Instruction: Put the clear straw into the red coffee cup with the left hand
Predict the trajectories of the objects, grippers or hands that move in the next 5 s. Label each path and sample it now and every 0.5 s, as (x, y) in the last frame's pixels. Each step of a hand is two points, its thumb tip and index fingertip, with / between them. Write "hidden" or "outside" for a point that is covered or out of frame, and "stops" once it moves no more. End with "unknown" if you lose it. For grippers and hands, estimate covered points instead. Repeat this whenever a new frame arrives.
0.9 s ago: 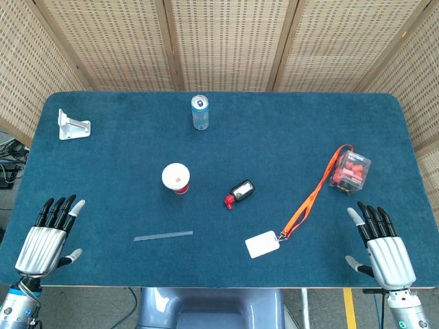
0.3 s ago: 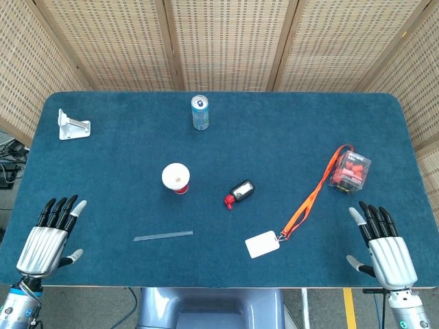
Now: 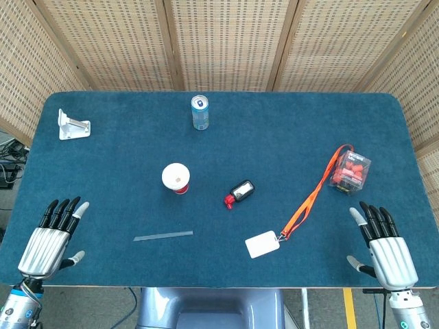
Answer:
left robot hand: (84, 252)/(88, 203) (95, 256)/(103, 217) (110, 254)/(117, 239) (121, 248)/(125, 235) (130, 241)/(133, 231) (136, 238)/(138, 229) (141, 238)/(143, 230) (146, 239)/(148, 232) (149, 239)/(151, 233) stops
right robot hand: (348, 257)/(350, 209) (350, 256)/(355, 207) (351, 256)/(356, 206) (352, 255)/(358, 206) (353, 255)/(359, 206) (353, 254)/(359, 206) (353, 254)/(359, 206) (353, 255)/(358, 207) stops

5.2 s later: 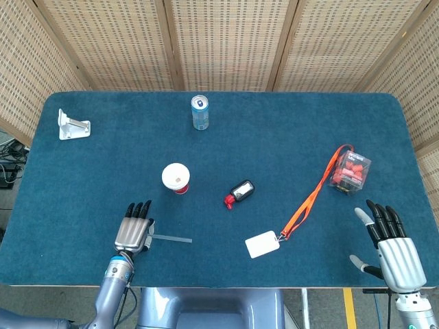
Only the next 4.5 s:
clear straw: (163, 237) (170, 221) (171, 200) (173, 173) (174, 166) (179, 167) (184, 168) (185, 170) (183, 172) (179, 178)
left robot hand: (150, 237)/(152, 233) (154, 222)/(156, 217) (160, 203)/(162, 198) (164, 181)/(168, 176) (167, 176)/(171, 169) (171, 176)/(175, 169) (176, 177)/(180, 170) (178, 180)/(182, 173) (176, 181)/(180, 174) (176, 184)/(175, 154)
right robot hand: (350, 256)/(355, 209) (350, 256)/(355, 209) (352, 254)/(358, 208) (356, 251)/(363, 204) (355, 250)/(361, 204) (355, 250)/(360, 204) (355, 250)/(359, 204) (354, 251)/(358, 205) stops

